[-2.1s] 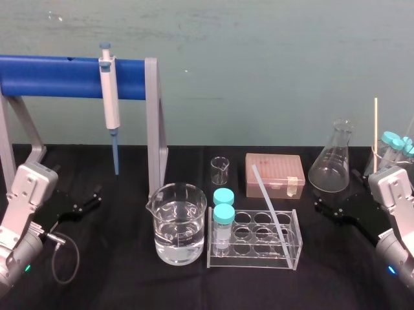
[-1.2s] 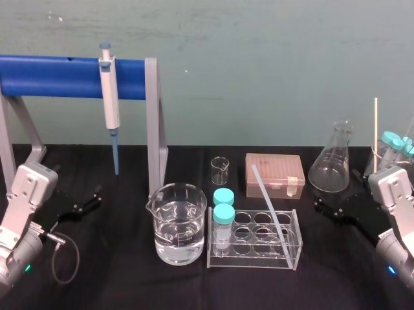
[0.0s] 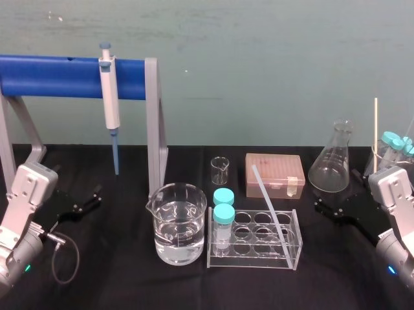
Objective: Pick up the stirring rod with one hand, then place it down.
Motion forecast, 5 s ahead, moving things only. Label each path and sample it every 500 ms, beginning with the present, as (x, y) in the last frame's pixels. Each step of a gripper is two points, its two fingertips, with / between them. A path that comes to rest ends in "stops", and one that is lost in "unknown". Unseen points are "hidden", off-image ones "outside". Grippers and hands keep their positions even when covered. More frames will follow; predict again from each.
translucent white stirring rod: (272, 216) (272, 216) (272, 216) (272, 216) (272, 216) (272, 216) (272, 216) (273, 216) (274, 205) (281, 181) (290, 153)
robot's right gripper: (314, 194)/(350, 176) (318, 182)/(352, 168) (289, 185)/(316, 171) (253, 200)/(277, 181) (242, 203)/(266, 183) (243, 202)/(266, 183) (248, 197)/(261, 187) (256, 193)/(258, 191) (256, 186)/(258, 184) (265, 171)/(267, 168) (279, 155)/(281, 152)

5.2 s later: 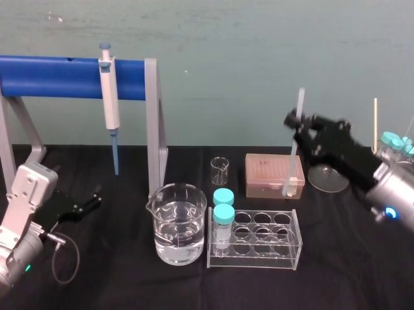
translucent white stirring rod: (294, 142) (291, 107) (290, 102) (291, 103) (291, 104) (291, 105) (291, 106) (290, 107) (289, 108) (288, 136) (288, 169)
robot's right gripper: (287, 119)/(289, 116) (284, 78)/(287, 76) (284, 78)/(287, 76) (285, 79)/(288, 77) (285, 80)/(288, 78) (284, 82)/(287, 80) (284, 82)/(287, 80) (283, 83)/(285, 81) (282, 84)/(285, 82) (277, 100)/(280, 98) (276, 152)/(278, 149)

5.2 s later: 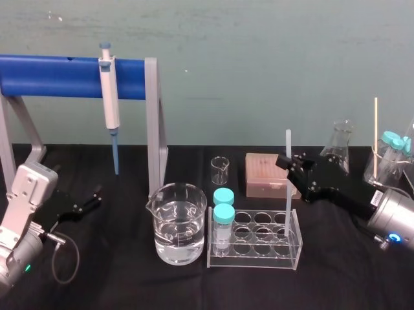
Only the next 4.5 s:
translucent white stirring rod: (288, 183) (285, 191) (282, 200) (280, 204) (279, 209) (278, 210) (276, 213) (273, 216) stops
robot's right gripper: (277, 160)/(279, 158) (273, 166)/(275, 164) (271, 179)/(273, 177) (269, 183)/(271, 180) (267, 187)/(269, 185) (265, 188)/(270, 183) (259, 192)/(273, 177) (287, 159)/(315, 145) (318, 176)/(352, 173) (319, 173)/(353, 170)

